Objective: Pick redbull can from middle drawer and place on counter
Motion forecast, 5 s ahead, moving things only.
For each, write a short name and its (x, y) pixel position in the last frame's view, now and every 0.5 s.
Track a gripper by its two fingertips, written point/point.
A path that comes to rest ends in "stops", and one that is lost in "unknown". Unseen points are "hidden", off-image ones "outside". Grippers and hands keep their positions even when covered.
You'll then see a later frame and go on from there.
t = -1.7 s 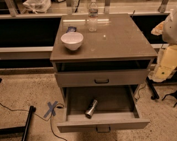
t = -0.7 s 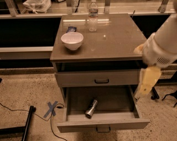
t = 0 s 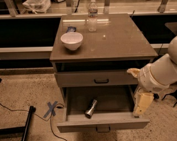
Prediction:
robot gripper with yellow fingers: (127, 71)/(136, 115) (113, 82)/(129, 122) (109, 85)/(128, 125) (101, 89)/(120, 127) (91, 92)/(111, 128) (84, 93)/(103, 126) (82, 92)/(103, 123) (81, 91)/(104, 114) (82, 91)/(108, 110) (82, 96)/(107, 112) (83, 101)/(107, 115)

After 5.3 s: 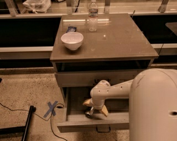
silver Red Bull can: (91, 108) (92, 109) (94, 110) (94, 108) (94, 107) (93, 106) (92, 105) (99, 106) (101, 105) (103, 95) (106, 86)
robot gripper with yellow fingers: (83, 104)/(107, 116) (84, 106)/(104, 116) (88, 109)/(99, 115) (89, 108)/(98, 114) (89, 107)/(97, 113) (88, 105)/(94, 113) (87, 103)/(91, 112) (95, 102)/(99, 112) (97, 101)/(101, 112) (100, 90)/(102, 102) (104, 80)/(104, 92)

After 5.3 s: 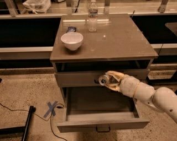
silver Red Bull can: (108, 79) (107, 79) (108, 75) (115, 69) (119, 63) (127, 55) (131, 52) (143, 44) (146, 39) (144, 37) (139, 36)
robot gripper with yellow fingers: (106, 73)/(105, 85) (106, 73)/(104, 85) (108, 69)/(105, 81) (117, 63)/(109, 73) (123, 57)/(113, 67) (130, 48)/(121, 58) (133, 44)/(125, 55) (146, 36)/(137, 46) (150, 31)/(141, 41) (147, 29)/(139, 39) (142, 28)/(134, 37)

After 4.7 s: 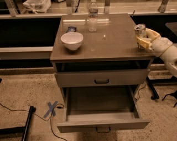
silver Red Bull can: (141, 36) (137, 35) (135, 34) (131, 33) (126, 33) (123, 35) (121, 37) (120, 38) (119, 39) (118, 39) (117, 39)
robot gripper with yellow fingers: (145, 29)/(136, 38) (140, 27)/(132, 37) (136, 26)/(130, 37) (132, 26)/(127, 37) (125, 26)/(122, 39) (121, 28)/(121, 41) (116, 30)/(119, 43) (115, 32)/(119, 45) (113, 34)/(119, 46) (112, 34)/(118, 46) (111, 33)/(117, 45)

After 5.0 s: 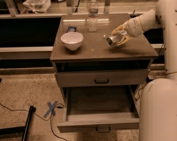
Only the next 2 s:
silver Red Bull can: (117, 39) (114, 39) (108, 37) (99, 35) (90, 32)
robot gripper with yellow fingers: (111, 33)/(117, 45) (109, 31)/(114, 45) (107, 28)/(113, 45) (105, 23)/(114, 46) (103, 19)/(114, 47)

